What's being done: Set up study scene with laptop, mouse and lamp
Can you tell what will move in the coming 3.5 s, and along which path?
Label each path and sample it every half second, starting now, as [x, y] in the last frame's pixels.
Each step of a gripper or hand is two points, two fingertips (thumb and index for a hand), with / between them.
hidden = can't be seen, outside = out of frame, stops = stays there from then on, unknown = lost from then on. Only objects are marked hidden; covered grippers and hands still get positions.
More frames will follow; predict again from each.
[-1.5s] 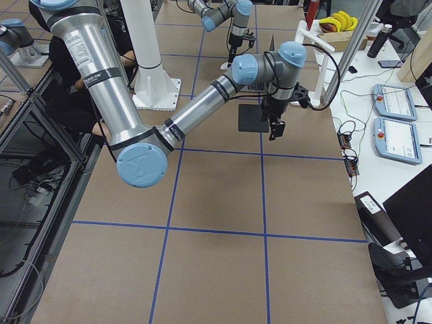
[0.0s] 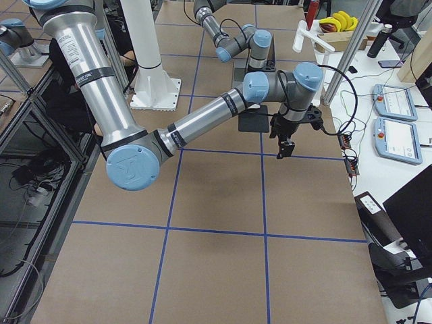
human hand on the left: outside outside [90, 77]/[95, 76] outside outside [94, 70]/[101, 70] stops
robot's left gripper: [248, 91]/[248, 98] [248, 93]/[248, 100] [249, 79]/[247, 88] [252, 51]/[249, 58] [260, 25]/[256, 31] [261, 1]/[258, 7] outside outside
robot's right gripper: [272, 138]/[279, 157] [272, 138]/[279, 158] [276, 131]/[284, 149] [281, 131]/[291, 149] [274, 149]/[281, 169] [260, 174]/[263, 196] [246, 186]/[247, 210] [244, 187]/[247, 210]

